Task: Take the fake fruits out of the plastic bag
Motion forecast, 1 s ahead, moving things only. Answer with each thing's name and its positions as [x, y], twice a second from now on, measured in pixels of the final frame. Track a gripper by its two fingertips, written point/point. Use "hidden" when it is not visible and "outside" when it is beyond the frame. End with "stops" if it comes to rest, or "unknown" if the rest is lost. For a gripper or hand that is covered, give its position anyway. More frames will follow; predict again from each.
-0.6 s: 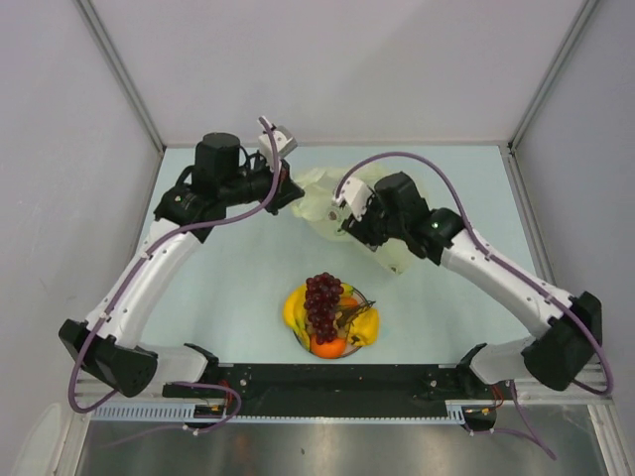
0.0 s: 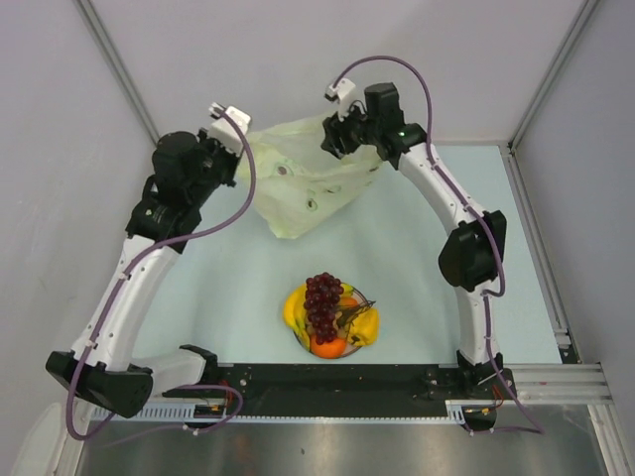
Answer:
pale green plastic bag: [306, 174] [250, 176] [202, 184]
robot's left gripper: [237, 147]/[237, 147] [177, 125]/[221, 139] [211, 102]/[253, 118]
robot's right gripper: [321, 147]/[333, 135] [319, 146]/[331, 138] [393, 145]/[426, 145]

